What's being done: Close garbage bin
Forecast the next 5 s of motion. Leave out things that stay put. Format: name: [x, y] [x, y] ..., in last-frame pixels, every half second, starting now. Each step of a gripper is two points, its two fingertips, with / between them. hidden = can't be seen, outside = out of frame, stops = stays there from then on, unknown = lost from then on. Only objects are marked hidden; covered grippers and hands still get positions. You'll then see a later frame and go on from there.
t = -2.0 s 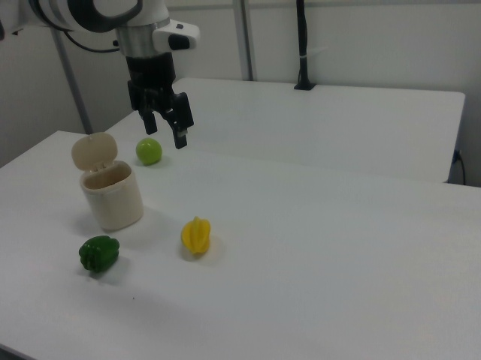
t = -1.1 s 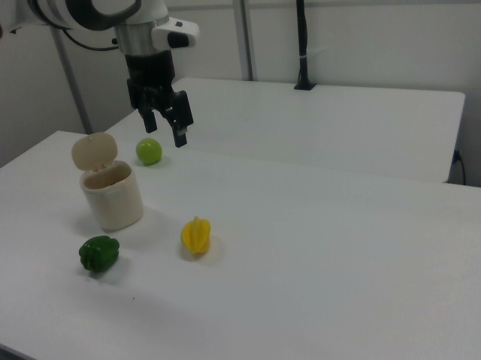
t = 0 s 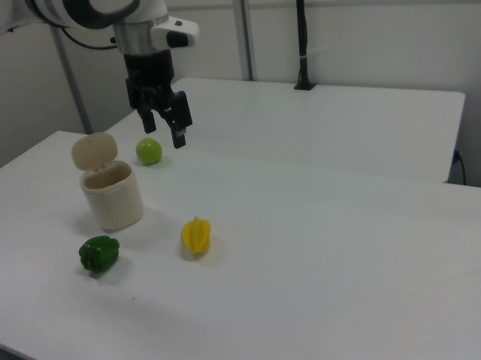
beige hinged garbage bin lid: [95, 151] [95, 151] [95, 151] [95, 151] [95, 151] [95, 151] [95, 151] [95, 151] [96, 154] [97, 156] [100, 162]
gripper: [181, 147]/[154, 133] [177, 148]/[150, 133] [171, 148]/[146, 135] [156, 147]/[153, 145] [118, 133]/[118, 133] [97, 116]/[97, 116] [106, 118]/[105, 118] [88, 127]/[87, 127] [91, 133]/[91, 133] [95, 144]/[94, 144] [107, 158]/[107, 158]

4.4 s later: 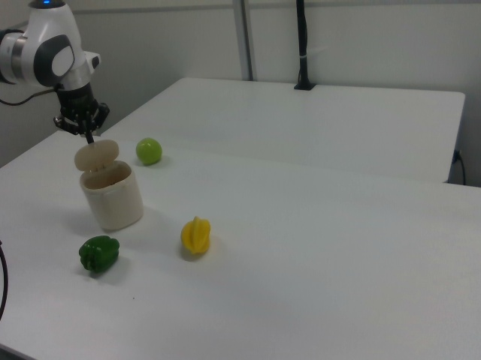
beige hinged garbage bin lid: [97, 155] [100, 161] [102, 167] [104, 172] stops
gripper: [93, 143]/[93, 143] [106, 155]/[106, 155] [108, 164]/[108, 164] [113, 176]/[113, 176] [115, 181]/[114, 182] [114, 174]/[114, 175] [117, 149]/[116, 149] [170, 164]/[169, 164] [188, 169]/[171, 163] [194, 160]/[161, 145] [203, 155]/[170, 139]

